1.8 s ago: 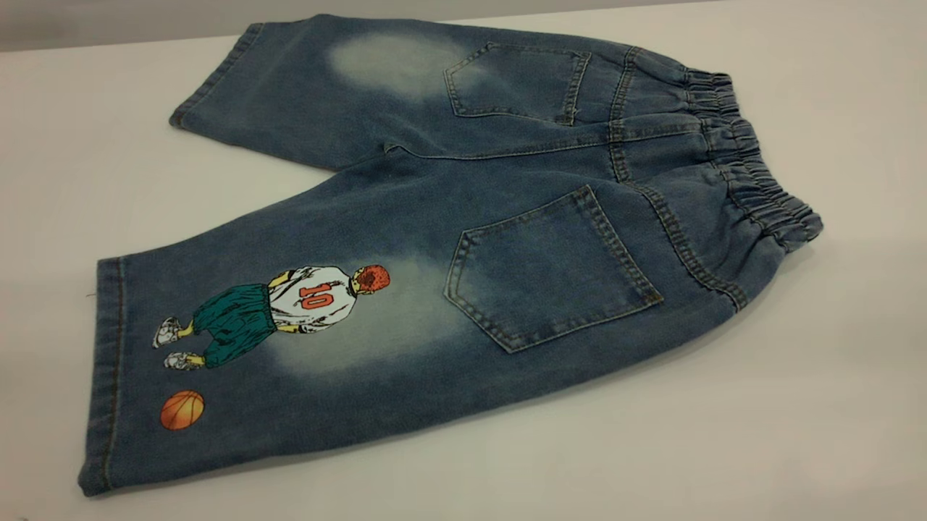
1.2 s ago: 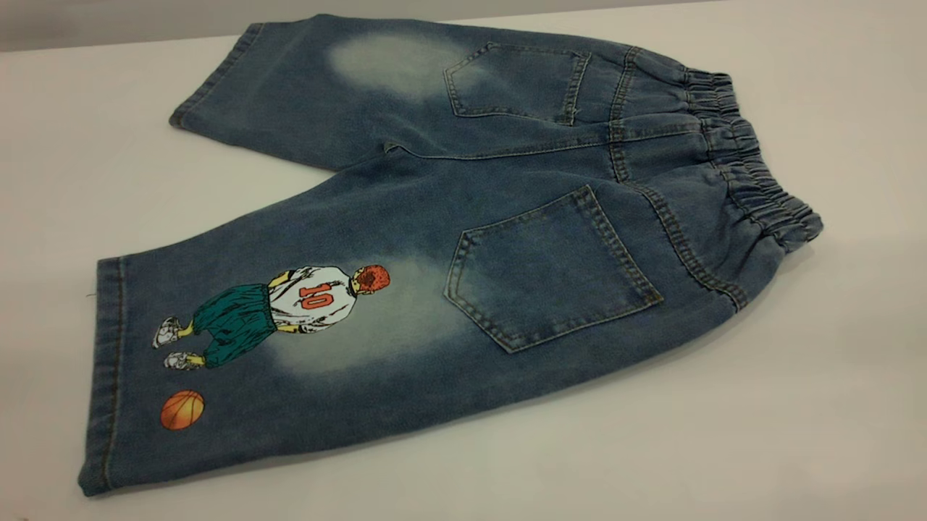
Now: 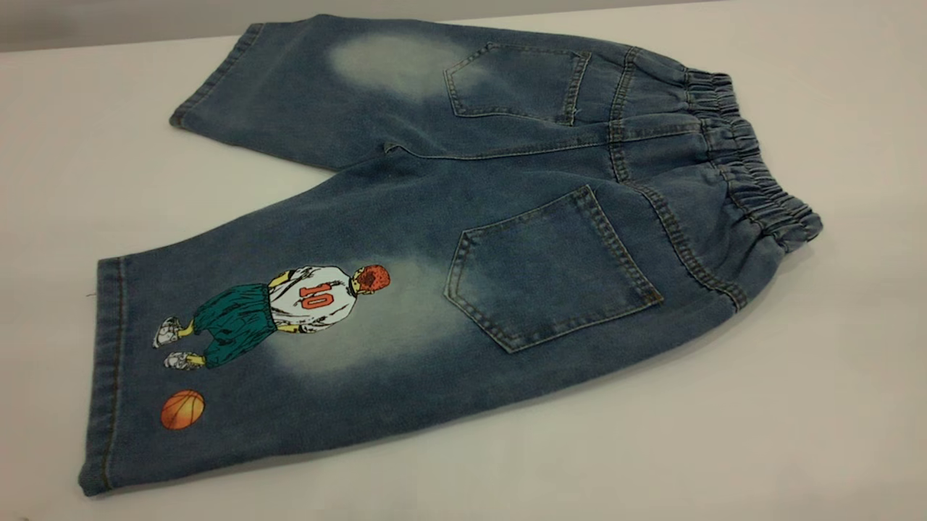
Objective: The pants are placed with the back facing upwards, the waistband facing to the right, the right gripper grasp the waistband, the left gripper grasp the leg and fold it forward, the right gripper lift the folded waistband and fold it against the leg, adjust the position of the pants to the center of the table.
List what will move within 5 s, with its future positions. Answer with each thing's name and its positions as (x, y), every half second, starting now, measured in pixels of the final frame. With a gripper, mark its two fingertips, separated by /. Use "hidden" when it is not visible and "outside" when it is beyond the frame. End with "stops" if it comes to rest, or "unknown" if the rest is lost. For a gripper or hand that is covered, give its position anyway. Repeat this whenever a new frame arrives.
left gripper: outside outside (120, 41)/(107, 72) (155, 68)/(142, 99) (158, 68)/(145, 101) (158, 72)/(144, 104) (158, 77)/(144, 109) stops
right gripper: outside outside (865, 185)/(924, 197) (830, 169)/(882, 185) (815, 183)/(860, 199) (819, 199)/(862, 216) (813, 197)/(854, 216) (807, 194)/(846, 216) (798, 200)/(836, 225) (786, 201)/(823, 228) (780, 197)/(816, 225)

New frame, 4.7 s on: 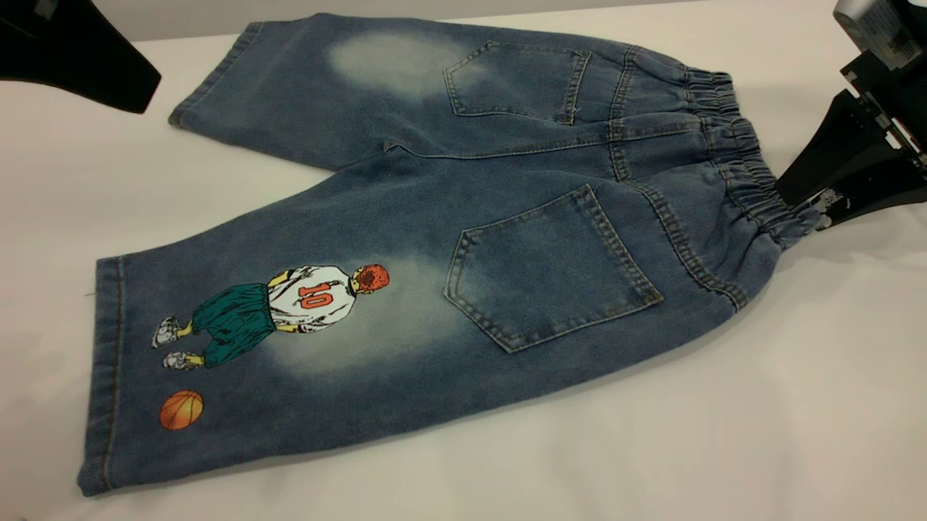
left gripper: (158, 80)/(143, 111) (158, 80)/(143, 111) (158, 80)/(143, 111) (159, 82)/(145, 114) (153, 128)/(135, 159) (152, 256)/(133, 284) (152, 388)/(133, 413) (149, 420)/(128, 444) (145, 452)/(124, 474) (141, 439)/(120, 461) (137, 417)/(116, 440)
right gripper: (781, 195)/(817, 223) (780, 197)/(816, 226) (778, 208)/(815, 236) (780, 211)/(810, 228) (779, 198)/(796, 210) (771, 184)/(784, 195) (762, 171)/(773, 181) (760, 168)/(772, 179) stops

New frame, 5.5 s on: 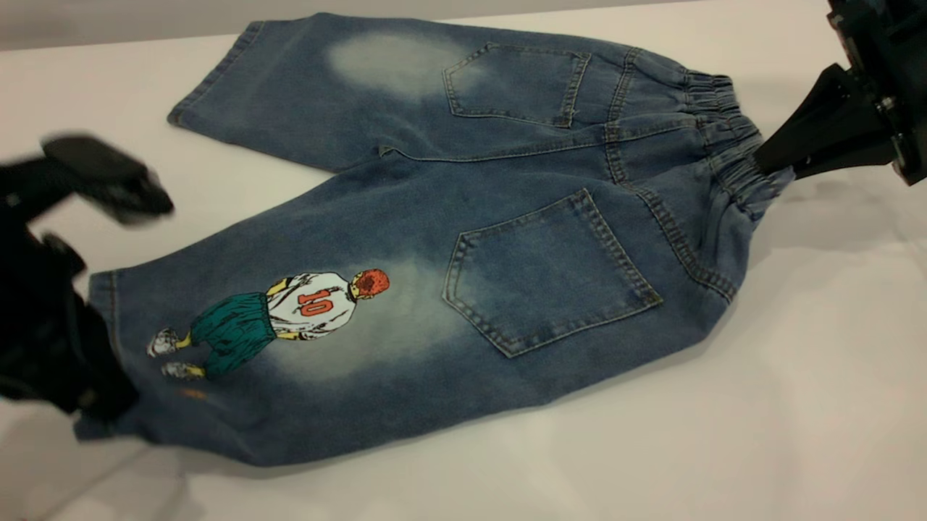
blue denim pants: (437, 237) (442, 165) (419, 90) (420, 65) (434, 74) (441, 85) (443, 98) (443, 104) (443, 104) (443, 103) (436, 101)
left gripper: (133, 397)/(113, 420) (118, 135)/(102, 157) outside outside outside outside outside outside outside outside outside
right gripper: (758, 164)/(771, 175) (766, 59)/(776, 72) outside outside (720, 0)/(727, 6) (721, 0)/(727, 9) (719, 0)/(726, 17) (715, 34)/(743, 88) (701, 63)/(743, 141) (679, 62)/(718, 133) (670, 50)/(700, 105)

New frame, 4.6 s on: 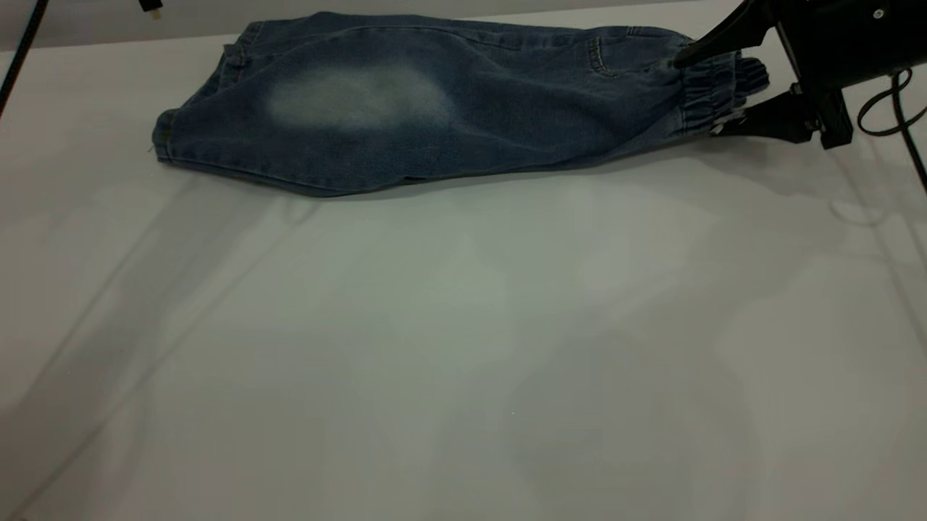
blue denim pants: (443, 103) (435, 100) (426, 98) (417, 96) (444, 119) (473, 144) (490, 157) (486, 154) (485, 147) (503, 153) (495, 163)
left gripper: outside outside outside (345, 3)/(335, 16) (436, 75)/(424, 92) (531, 149)/(518, 171) (584, 167)/(572, 191) (493, 82)/(477, 102) (445, 155)/(431, 173) (498, 182)/(484, 200) outside
right gripper: (675, 62)/(713, 132) (668, 47)/(696, 98) (662, 31)/(680, 64) (655, 15)/(664, 30) outside outside outside outside outside outside outside

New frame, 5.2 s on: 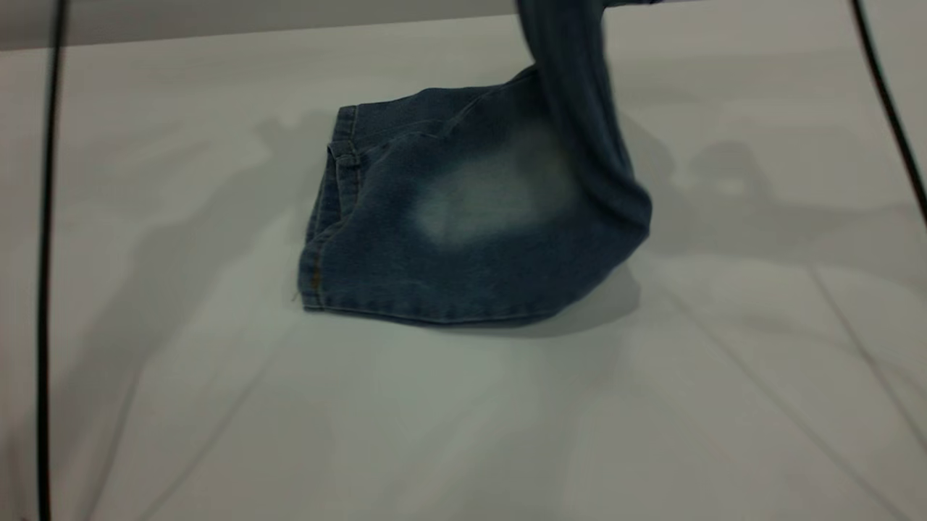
blue denim pants: (492, 166) (480, 193) (433, 222) (417, 232) (414, 237) (413, 233) (413, 226) (413, 234) (413, 234) (413, 235) (429, 242)
right gripper: outside (432, 61)/(448, 71) (337, 134)/(354, 144) (322, 162)/(358, 177) (333, 186)/(395, 208) (319, 151)/(399, 179) (281, 71)/(363, 105) (264, 90)/(351, 120) (280, 127)/(369, 137) (340, 185)/(424, 194) (368, 260)/(446, 275)

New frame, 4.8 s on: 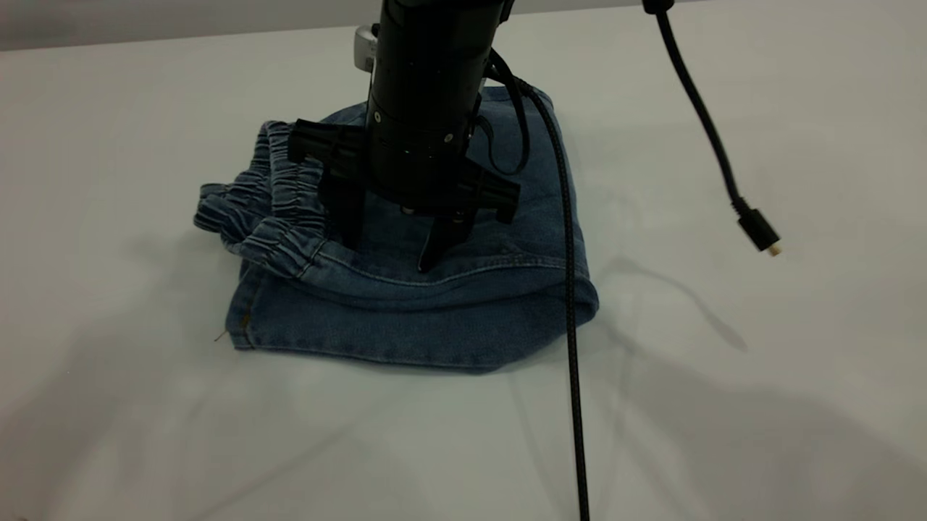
blue denim pants: (414, 236) (452, 252) stops
right gripper: (349, 246)/(424, 269) (396, 280)/(478, 285) (361, 246)/(445, 256) (327, 162)/(411, 177) outside outside outside outside outside outside outside

